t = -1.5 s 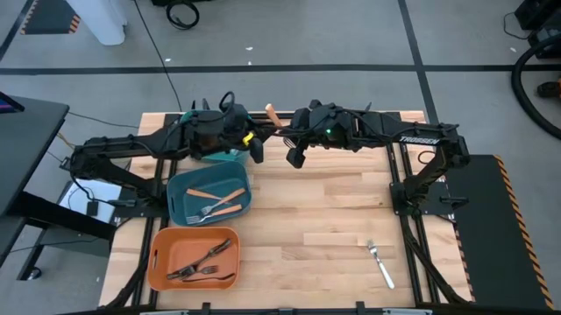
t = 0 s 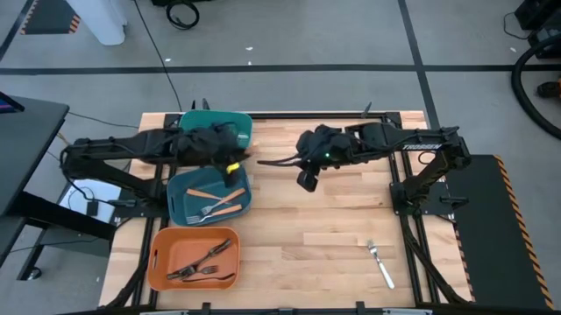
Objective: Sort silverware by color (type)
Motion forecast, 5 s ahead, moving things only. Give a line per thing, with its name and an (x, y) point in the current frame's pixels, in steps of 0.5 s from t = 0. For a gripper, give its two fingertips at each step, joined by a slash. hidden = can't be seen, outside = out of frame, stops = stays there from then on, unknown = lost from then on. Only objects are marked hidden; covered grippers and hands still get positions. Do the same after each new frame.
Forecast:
robot's left gripper: (251, 151)/(252, 153) (223, 182)/(224, 185) (209, 195)/(210, 198) (216, 197)/(217, 200) (217, 198)/(220, 204) (243, 193)/(245, 200) (259, 195)/(259, 203) (259, 195)/(259, 203) (259, 191)/(259, 199) (262, 178)/(262, 186) (266, 179)/(268, 186)
robot's right gripper: (292, 162)/(295, 156) (321, 188)/(325, 183) (337, 219)/(342, 214) (353, 239)/(359, 235) (361, 246)/(367, 242) (367, 267)/(373, 264) (378, 265)/(384, 263) (379, 261)/(385, 259) (379, 259)/(380, 259) (373, 264)/(373, 264) (351, 257)/(351, 257)

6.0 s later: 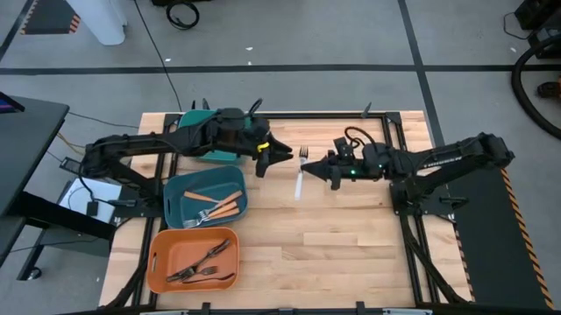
white-handled fork: (301, 173) (300, 171) (300, 168) (286, 162) (252, 150) (218, 138) (229, 140) (228, 150) stops
robot's left gripper: (291, 151)/(292, 157) (298, 146)/(298, 151) (306, 148)/(305, 152) (306, 148)/(306, 149) (286, 134)/(286, 134) (234, 115)/(234, 115) (222, 122)/(223, 124) (223, 106)/(227, 110) (195, 95)/(199, 98) (178, 113)/(182, 115) (197, 132)/(199, 134)
robot's right gripper: (301, 167)/(301, 167) (300, 161)/(300, 161) (300, 159)/(300, 159) (300, 157)/(300, 156) (305, 147)/(305, 145) (311, 131)/(311, 129) (314, 126)/(314, 124) (324, 124)/(323, 123) (348, 115)/(346, 113) (360, 118)/(359, 115) (356, 134)/(355, 131)

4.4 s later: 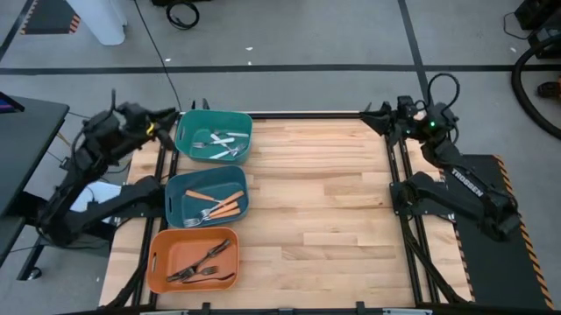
robot's left gripper: (178, 108)/(181, 111) (194, 131)/(197, 134) (206, 139)/(208, 142) (211, 144)/(213, 147) (212, 148)/(214, 151) (211, 147)/(213, 150) (213, 150)/(215, 153) (219, 162)/(220, 166) (215, 157)/(216, 161) stops
robot's right gripper: (359, 115)/(359, 112) (356, 132)/(355, 128) (354, 147)/(353, 144) (353, 151)/(352, 148) (352, 151)/(351, 148) (355, 151)/(354, 148) (364, 157)/(362, 153) (376, 169)/(373, 164) (378, 176)/(374, 171) (384, 189)/(379, 184) (384, 189)/(379, 184)

